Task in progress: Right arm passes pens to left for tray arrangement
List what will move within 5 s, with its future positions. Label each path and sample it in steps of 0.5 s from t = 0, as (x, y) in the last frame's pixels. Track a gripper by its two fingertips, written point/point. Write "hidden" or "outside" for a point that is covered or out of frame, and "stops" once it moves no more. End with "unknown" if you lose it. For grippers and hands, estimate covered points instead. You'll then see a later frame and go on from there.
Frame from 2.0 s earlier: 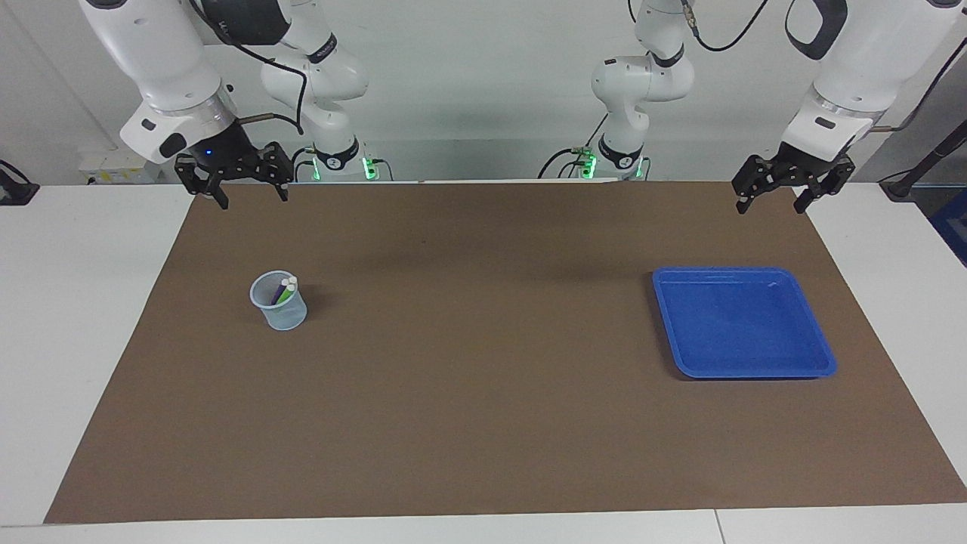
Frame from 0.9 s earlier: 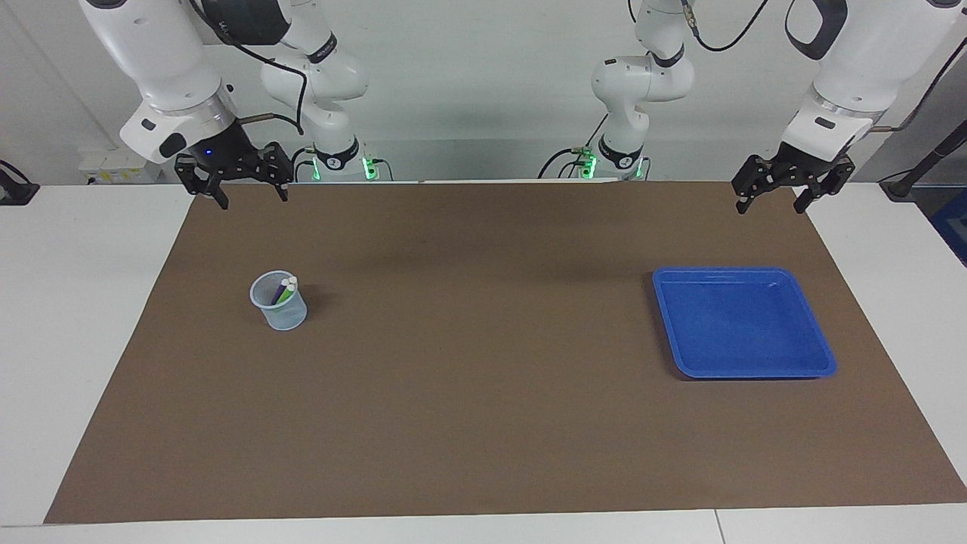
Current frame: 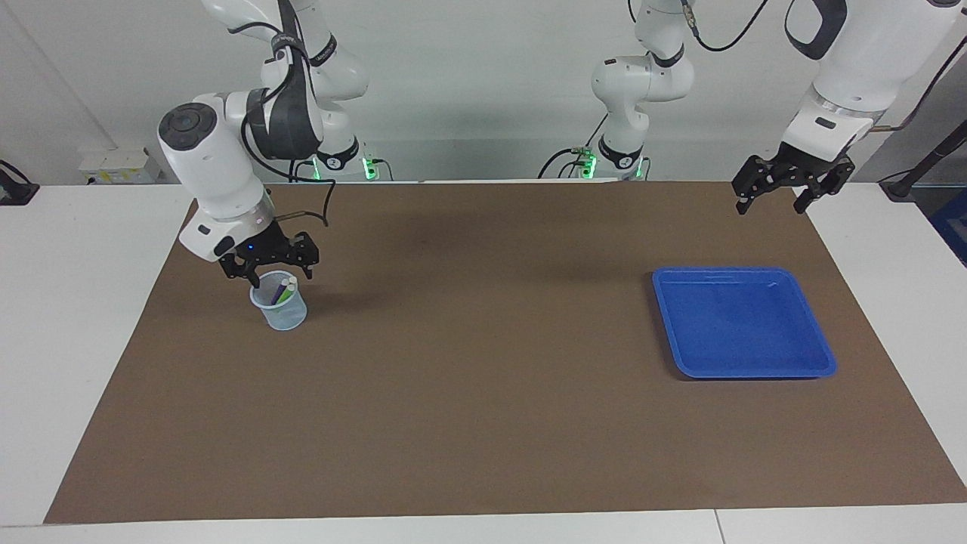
yellow pen: (283, 301) (283, 301) (283, 301) (283, 301) (283, 300) (285, 298) (286, 295) (286, 292) (284, 286) (270, 261) (288, 237)
robot's left gripper: (744, 210)/(798, 208) (733, 217)/(785, 215) (708, 226)/(757, 225) (676, 230)/(721, 230) (659, 227)/(701, 229) (636, 235)/(674, 234) (639, 236)/(676, 234) (643, 237)/(679, 235) (643, 237)/(679, 235) (637, 236)/(670, 234) (632, 239)/(656, 239)
robot's right gripper: (259, 282)/(308, 274) (258, 297)/(299, 289) (281, 297)/(314, 292) (287, 299)/(305, 296) (290, 295)/(302, 293) (282, 290)/(313, 283) (284, 284)/(298, 281) (284, 284)/(293, 281) (278, 278)/(287, 276) (258, 250)/(268, 247) (278, 227)/(287, 223)

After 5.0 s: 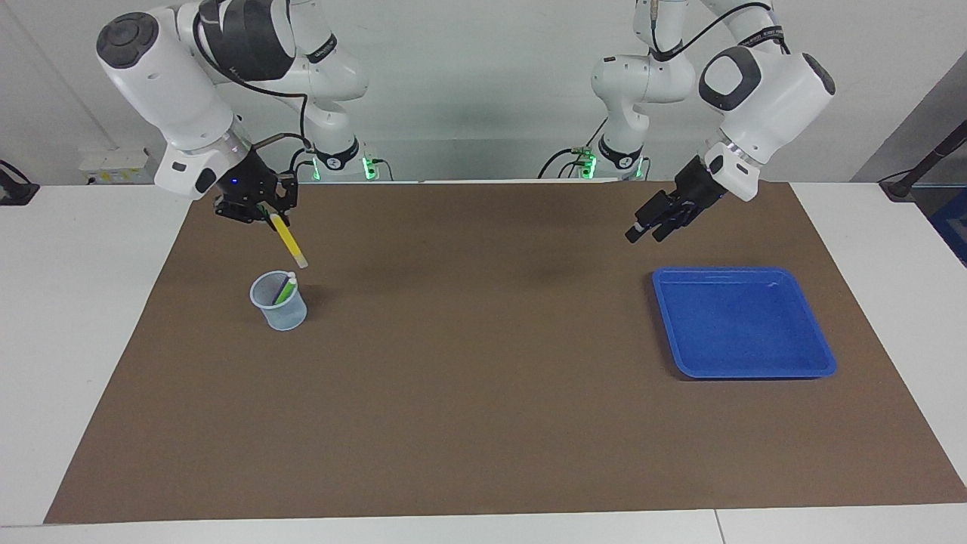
yellow pen: (287, 237) (357, 242) (430, 239) (467, 236) (511, 231) stops
robot's left gripper: (632, 239)/(656, 239) (618, 241)/(633, 241) (591, 242)/(600, 243) (565, 238)/(568, 239) (522, 231)/(526, 232) (516, 230)/(518, 231) (519, 229)/(518, 229) (520, 234)/(517, 233) (519, 243)/(515, 240) (510, 242)/(508, 241) (510, 243)/(509, 242)
robot's right gripper: (277, 227)/(287, 223) (345, 227)/(354, 224) (427, 222)/(435, 222) (474, 217)/(481, 216) (509, 213)/(516, 212) stops

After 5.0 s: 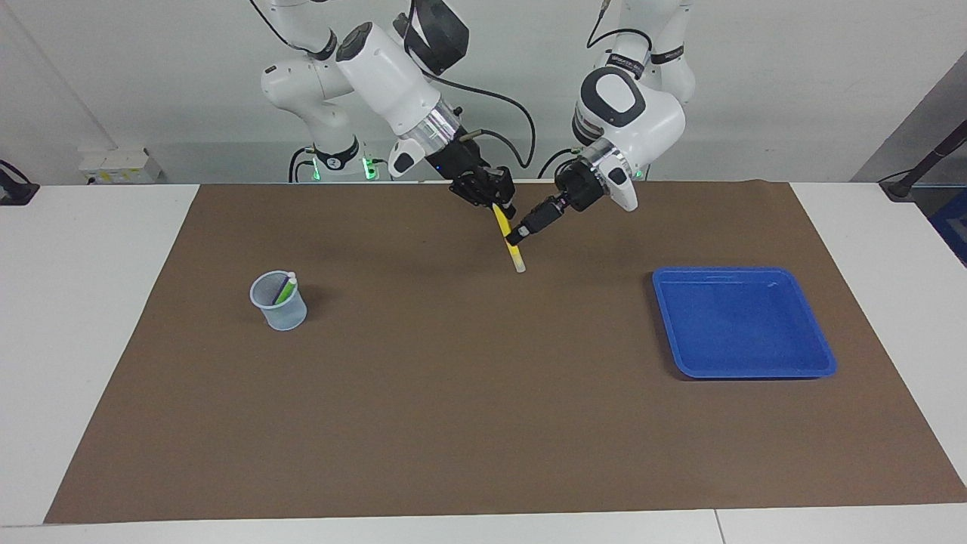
yellow pen: (509, 237) (506, 236) (505, 236) (511, 237) (540, 242) (576, 247) (625, 253) (673, 258) (701, 268) (702, 286) (704, 300)
robot's left gripper: (510, 243)/(509, 242) (506, 240)/(505, 240) (504, 240)/(504, 240) (509, 241)/(510, 242) (533, 246)/(537, 247) (576, 252)/(581, 253) (621, 258)/(628, 259) (672, 263)/(679, 264) (698, 272)/(706, 274) (698, 292)/(706, 293) (699, 312)/(707, 313)
robot's right gripper: (506, 217)/(513, 216) (507, 216)/(512, 216) (496, 215)/(517, 214) (455, 217)/(494, 213) (368, 234)/(413, 226) (286, 256)/(332, 244) (289, 279)/(329, 267) (274, 288)/(313, 277) (275, 292)/(307, 283) (280, 292)/(299, 287) (280, 292)/(299, 287)

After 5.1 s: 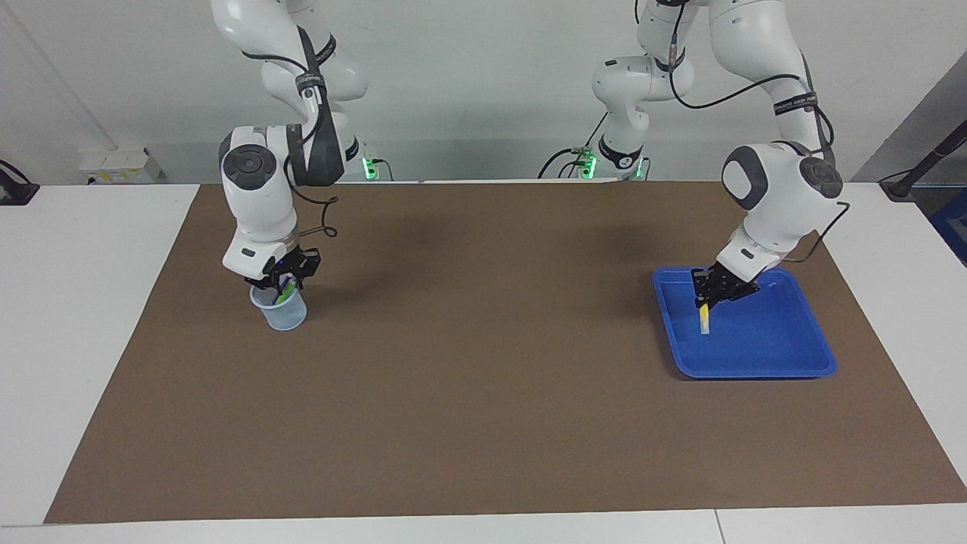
yellow pen: (704, 302) (698, 320) stops
green pen: (283, 298) (281, 298) (278, 298) (273, 297) (267, 295) (271, 278) (312, 259) (379, 247) (439, 241) (491, 262) (504, 264)
robot's left gripper: (698, 314)/(706, 315) (694, 324)/(702, 325) (694, 330)/(702, 331) (694, 329)/(702, 330) (688, 326)/(712, 330) (685, 325)/(724, 330) (689, 322)/(728, 326) (670, 322)/(699, 322) (652, 315)/(668, 312) (646, 309)/(643, 302) (617, 298)/(601, 290)
robot's right gripper: (280, 292)/(299, 287) (282, 292)/(297, 287) (279, 291)/(290, 288) (262, 291)/(271, 288) (255, 282)/(263, 279) (253, 261)/(263, 257) (294, 249)/(304, 244) (363, 234)/(372, 231) (430, 227)/(438, 227) (469, 240)/(475, 241) (494, 238)/(499, 238)

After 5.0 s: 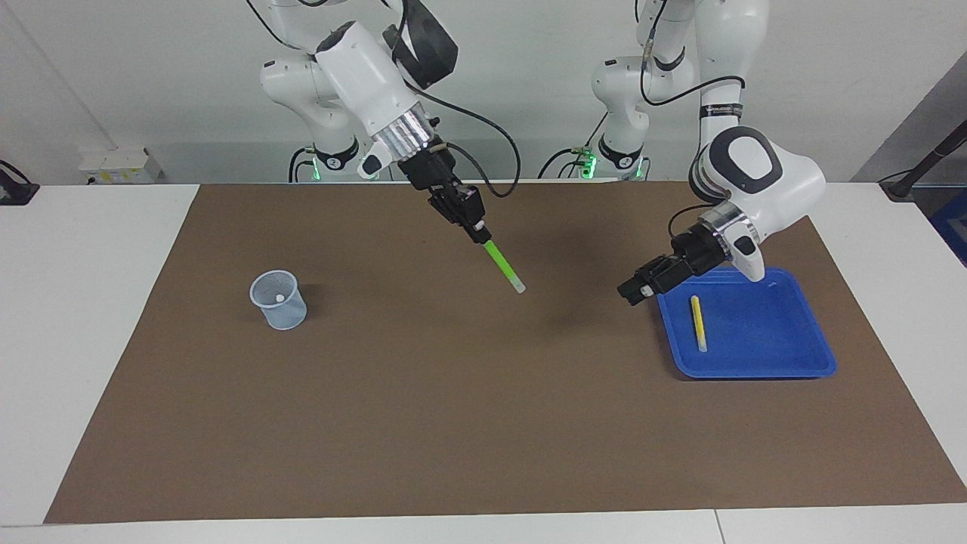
green pen: (503, 264) (526, 264) (534, 264) (535, 266) (535, 266) (535, 266) (534, 265) (536, 260) (569, 252) (619, 245) (674, 248)
robot's left gripper: (617, 298)/(602, 290) (584, 289)/(566, 281) (552, 280)/(538, 274) (537, 280)/(530, 276) (535, 279)/(530, 276) (532, 278)/(530, 277) (532, 277)/(530, 276) (527, 274)/(527, 273) (562, 265)/(566, 266) (609, 256)/(615, 257) (664, 257)/(671, 259)
robot's right gripper: (494, 238)/(499, 238) (511, 236)/(515, 235) (513, 239)/(517, 239) (513, 241)/(517, 240) (513, 241)/(517, 240) (512, 241)/(516, 240) (510, 242)/(517, 240) (492, 238)/(516, 236) (396, 249)/(436, 238) (332, 261)/(377, 246) (268, 295)/(312, 276)

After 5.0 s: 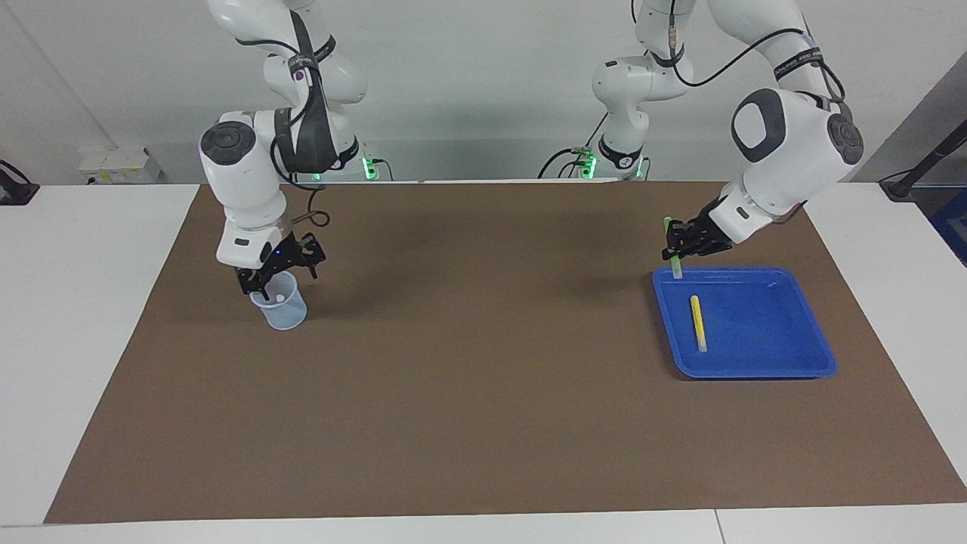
green pen: (674, 248) (710, 251) (735, 269) (748, 287) (753, 303) (752, 312) (743, 315) stops
purple pen: (280, 307) (280, 307) (280, 307) (280, 307) (281, 306) (281, 304) (279, 299) (292, 286) (321, 272) (392, 271) (456, 271)
robot's left gripper: (664, 257)/(671, 259) (704, 261)/(711, 263) (729, 278)/(736, 279) (740, 297)/(747, 298) (750, 313)/(757, 314) (745, 322)/(752, 323) (739, 326)/(746, 326) (734, 328)/(749, 329) (729, 329)/(754, 330) (730, 324)/(760, 326) (726, 318)/(749, 317)
robot's right gripper: (268, 295)/(312, 276) (266, 310)/(304, 291) (266, 309)/(300, 291) (270, 303)/(292, 292) (277, 298)/(285, 295) (275, 298)/(283, 295) (269, 287)/(277, 283) (279, 274)/(287, 270) (321, 263)/(330, 259) (388, 257)/(396, 254) (446, 264)/(454, 262)

